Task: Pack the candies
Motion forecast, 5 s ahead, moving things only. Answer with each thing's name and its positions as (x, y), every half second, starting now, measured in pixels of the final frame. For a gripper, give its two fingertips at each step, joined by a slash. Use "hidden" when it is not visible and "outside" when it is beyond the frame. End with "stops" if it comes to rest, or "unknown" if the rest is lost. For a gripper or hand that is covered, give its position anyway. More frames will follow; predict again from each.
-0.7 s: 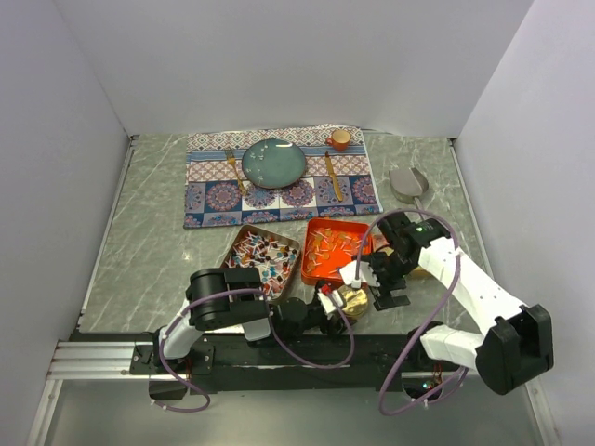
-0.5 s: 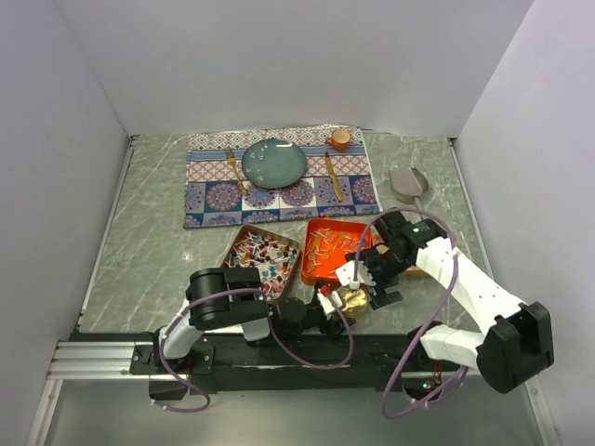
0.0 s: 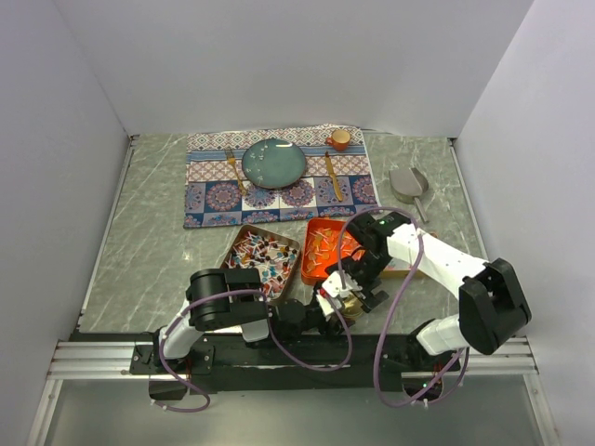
robot's left gripper: (342, 297)/(354, 323) (342, 297)/(354, 323) (341, 300)/(353, 326) (343, 301)/(355, 327) (344, 301)/(355, 327) (344, 301)/(355, 327) (344, 301)/(355, 327) (345, 303)/(355, 329) (345, 303)/(355, 330) (344, 298)/(355, 326) (315, 291)/(325, 321)
robot's right gripper: (362, 310)/(339, 286) (357, 313)/(338, 291) (349, 318)/(343, 290) (354, 307)/(350, 273) (368, 303)/(349, 274) (365, 312)/(338, 291) (362, 314)/(338, 298) (359, 322)/(340, 298) (355, 326)/(342, 295) (349, 305)/(347, 298) (342, 308)/(341, 306)

